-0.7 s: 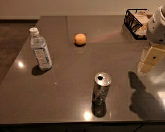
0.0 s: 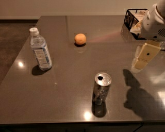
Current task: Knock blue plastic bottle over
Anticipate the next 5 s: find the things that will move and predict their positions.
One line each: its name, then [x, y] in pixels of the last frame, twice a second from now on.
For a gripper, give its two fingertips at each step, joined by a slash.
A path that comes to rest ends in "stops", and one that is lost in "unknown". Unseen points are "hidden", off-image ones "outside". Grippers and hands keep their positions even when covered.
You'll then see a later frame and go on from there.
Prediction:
clear plastic bottle with blue label: [41, 51] [41, 51] [41, 51] [41, 51] [41, 51] [41, 51] [41, 51] [41, 51] [46, 48] [56, 45] [69, 46]
robot gripper: [134, 71]/[130, 31] [118, 65]/[117, 29] [103, 60]/[103, 27] [87, 56]/[90, 26] [70, 58]/[75, 28] [54, 60]/[60, 31] [43, 60]/[49, 32] [35, 56]/[40, 38] [39, 50]/[42, 41] [50, 47]/[51, 39] [62, 50]/[63, 41]

